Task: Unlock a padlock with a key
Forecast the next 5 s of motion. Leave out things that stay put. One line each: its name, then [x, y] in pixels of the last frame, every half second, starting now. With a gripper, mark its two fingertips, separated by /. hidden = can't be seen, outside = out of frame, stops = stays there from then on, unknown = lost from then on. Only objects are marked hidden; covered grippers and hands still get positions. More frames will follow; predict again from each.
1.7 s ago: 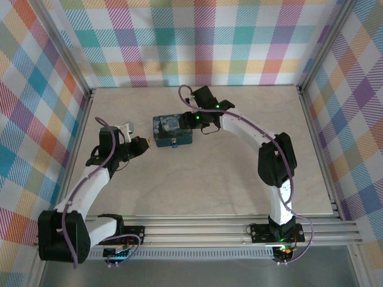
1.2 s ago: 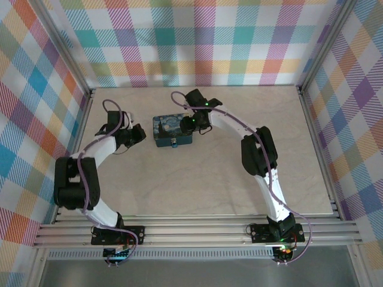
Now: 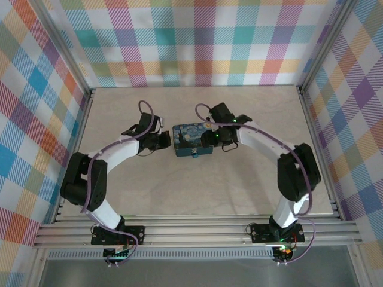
small silver key: hidden hidden [161, 157] [163, 159] [164, 160] [170, 167] [178, 169] [185, 162] [189, 158] [190, 156] [191, 155]
robot's left gripper: [169, 141]/[169, 141] [160, 150]/[160, 150] [160, 158]/[160, 158] [161, 162]/[161, 162] [162, 164]/[162, 164] [167, 168]/[167, 168] [176, 170]/[176, 170] [185, 162]/[185, 162] [188, 161]/[188, 161] [190, 158]/[190, 158] [190, 157]/[190, 157]
robot's right gripper: [206, 142]/[217, 140] [196, 160]/[205, 159] [193, 154]/[203, 153] [191, 153]/[201, 152] [191, 149]/[196, 148] [189, 150]/[193, 149] [191, 149]/[195, 149] stops

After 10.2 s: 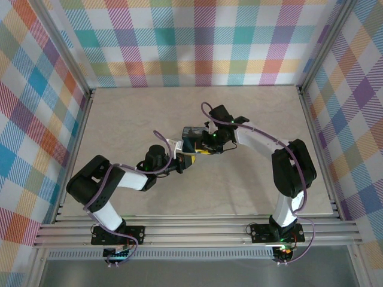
small teal padlock: hidden hidden hidden hidden hidden hidden [201, 151] [198, 153] [196, 150] [195, 148] [194, 146]
small silver key: [195, 155] [195, 153] [196, 152] [198, 151] [198, 152] [198, 152] [198, 152] [195, 154] [191, 152] [187, 149] [187, 147]
robot's left gripper: [194, 156]/[194, 156] [195, 155]/[195, 155] [195, 154]/[195, 154] [195, 152]/[196, 152] [196, 153]/[196, 153] [196, 151]/[196, 151] [196, 152]/[196, 152] [193, 154]/[193, 154] [189, 153]/[189, 153] [183, 149]/[183, 149] [184, 150]/[184, 150]

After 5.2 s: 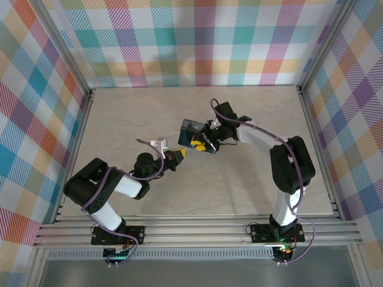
small teal padlock: [194, 146] [193, 145] [194, 144] [195, 144] [196, 144] [197, 147] [198, 151] [199, 154] [199, 156] stops
small silver key: [187, 148] [188, 145] [189, 145] [191, 145] [193, 145] [194, 148] [195, 153] [197, 157] [198, 158] [198, 160] [196, 162]
robot's left gripper: [184, 149]/[184, 149] [185, 146]/[185, 146] [187, 146]/[187, 146] [189, 146]/[189, 146] [192, 146]/[192, 146] [194, 149]/[194, 149] [196, 160]/[196, 160] [195, 160]/[195, 160] [197, 161]/[197, 161] [197, 161]/[197, 161] [194, 165]/[198, 165]
robot's right gripper: [193, 144]/[195, 146] [192, 142]/[195, 145] [192, 141]/[194, 144] [194, 140]/[196, 143] [194, 141]/[196, 143] [196, 143]/[198, 146] [198, 153]/[201, 155] [200, 157]/[209, 162] [196, 151]/[204, 157] [196, 150]/[201, 153] [197, 152]/[199, 153]

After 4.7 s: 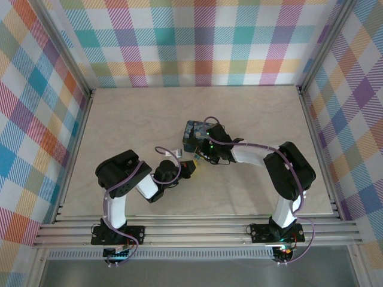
small teal padlock: [197, 156] [196, 156] [196, 156] [196, 156] [196, 157] hidden hidden [203, 162] stops
robot's left gripper: [196, 162]/[196, 162] [190, 165]/[195, 165] [190, 163]/[194, 162] [191, 160]/[194, 159] [193, 160]/[195, 159] [196, 160]/[196, 160] [202, 165]/[202, 165] stops
robot's right gripper: [198, 152]/[200, 153] [197, 152]/[199, 153] [196, 152]/[198, 153] [196, 153]/[198, 154] [196, 153]/[198, 154] [197, 153]/[199, 154] [202, 158]/[204, 159] [200, 160]/[208, 166] [202, 162]/[211, 167] [201, 163]/[208, 167] [199, 163]/[207, 167]

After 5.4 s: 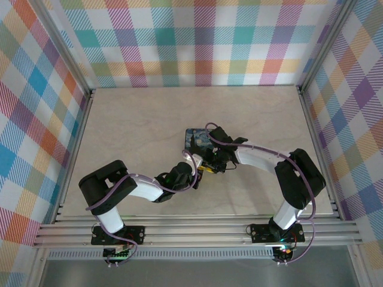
small teal padlock: [203, 166] [203, 165] [203, 165] [203, 164] [203, 165] [203, 165] [204, 165] [207, 165] [213, 163] stops
small silver key: [202, 167] [203, 167] [203, 166] [204, 166] [204, 167] [204, 167] [205, 167] [208, 168] [212, 168] stops
robot's left gripper: [203, 169]/[203, 169] [202, 169]/[202, 169] [203, 168]/[203, 168] [204, 168]/[204, 168] [204, 169]/[204, 169] [205, 169]/[205, 169] [205, 169]/[205, 169] [198, 167]/[203, 170] [193, 167]/[198, 170] [191, 167]/[196, 170] [189, 167]/[195, 170]
robot's right gripper: [202, 165]/[207, 168] [202, 166]/[208, 168] [206, 166]/[206, 166] [205, 160]/[211, 163] [204, 163]/[211, 166] [203, 164]/[209, 166] [206, 165]/[207, 165] [212, 165]/[212, 166] [216, 165]/[217, 165] [213, 164]/[214, 164] [214, 160]/[214, 160]

